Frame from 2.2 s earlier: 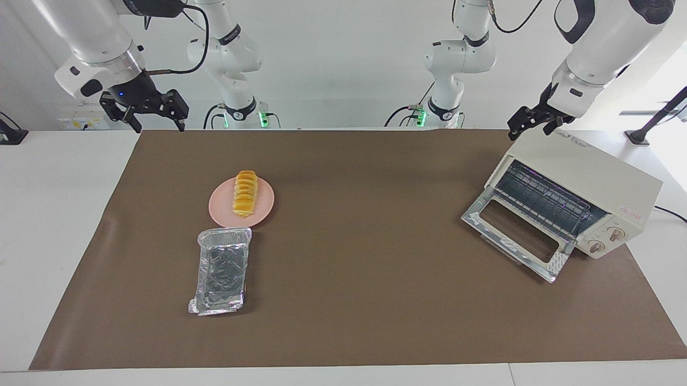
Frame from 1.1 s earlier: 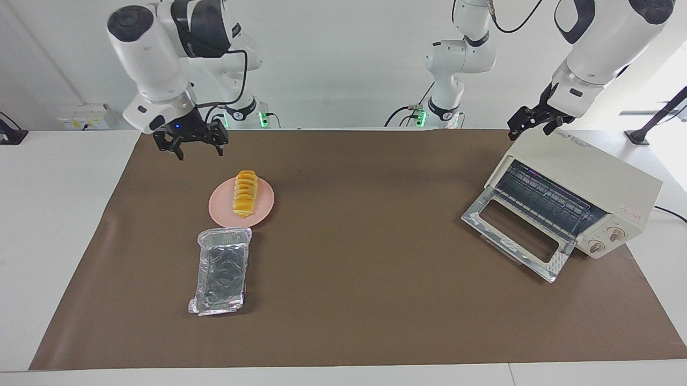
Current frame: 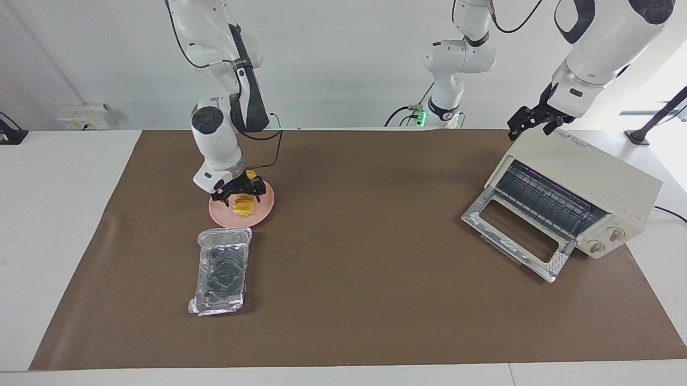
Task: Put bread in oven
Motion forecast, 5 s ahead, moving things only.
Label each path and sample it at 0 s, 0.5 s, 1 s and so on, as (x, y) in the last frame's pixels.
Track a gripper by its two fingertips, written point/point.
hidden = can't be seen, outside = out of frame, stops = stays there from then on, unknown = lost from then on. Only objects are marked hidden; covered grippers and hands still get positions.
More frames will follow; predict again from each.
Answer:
yellow ridged bread: (245, 193) (246, 195) (235, 193) (214, 231) (222, 270) (225, 269) (225, 269) (225, 269) (223, 266) (270, 244) (348, 218)
foil tray: (221, 271) (221, 271) (221, 271) (221, 271) (221, 271) (220, 269) (221, 268) (221, 268) (219, 265) (268, 243) (349, 216)
robot's right gripper: (230, 207)/(257, 203) (239, 211)/(249, 209) (228, 210)/(232, 209) (206, 249)/(210, 248) (214, 287)/(218, 286) (209, 284)/(225, 282) (181, 279)/(216, 275) (178, 287)/(208, 281) (194, 286)/(199, 285) (210, 265)/(211, 265) (340, 231)/(341, 231)

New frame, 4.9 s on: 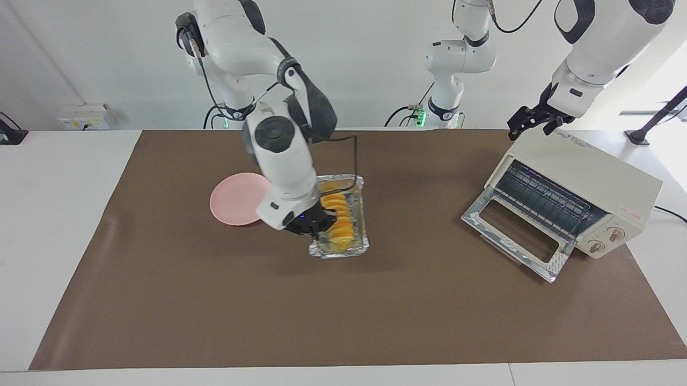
yellow ridged bread: (337, 218) (374, 218) (370, 219) (370, 219) (370, 219) (370, 219) (370, 219) (369, 219) (432, 216) (495, 216) (529, 211)
foil tray: (338, 217) (377, 216) (372, 218) (372, 218) (372, 218) (372, 218) (372, 218) (372, 216) (436, 215) (498, 212) (533, 210)
robot's left gripper: (514, 137)/(546, 132) (514, 137)/(546, 132) (514, 137)/(546, 132) (493, 138)/(526, 134) (382, 186)/(413, 182) (342, 219)/(371, 214) (340, 216)/(355, 213) (350, 215)/(350, 215) (395, 217)/(396, 217) (476, 220)/(477, 220) (516, 217)/(516, 217)
robot's right gripper: (303, 241)/(303, 241) (356, 235)/(356, 235) (343, 231)/(358, 229) (263, 223)/(297, 222) (171, 180)/(209, 175) (137, 114)/(177, 113) (140, 127)/(180, 126) (142, 128)/(182, 125) (142, 127)/(181, 125) (140, 130)/(180, 127) (132, 131)/(172, 129)

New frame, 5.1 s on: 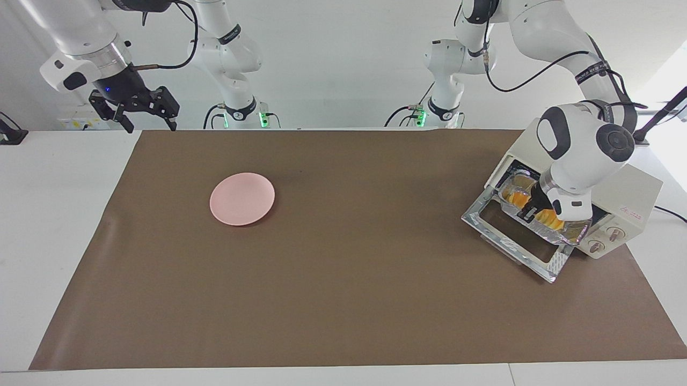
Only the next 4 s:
robot's left gripper: (524, 216)/(524, 216) (535, 211)/(536, 211) (530, 208)/(531, 208) (529, 207)/(530, 206) (533, 213)/(544, 201) (553, 178)/(580, 165) (539, 134)/(573, 129) (524, 133)/(558, 129) (513, 133)/(548, 132)

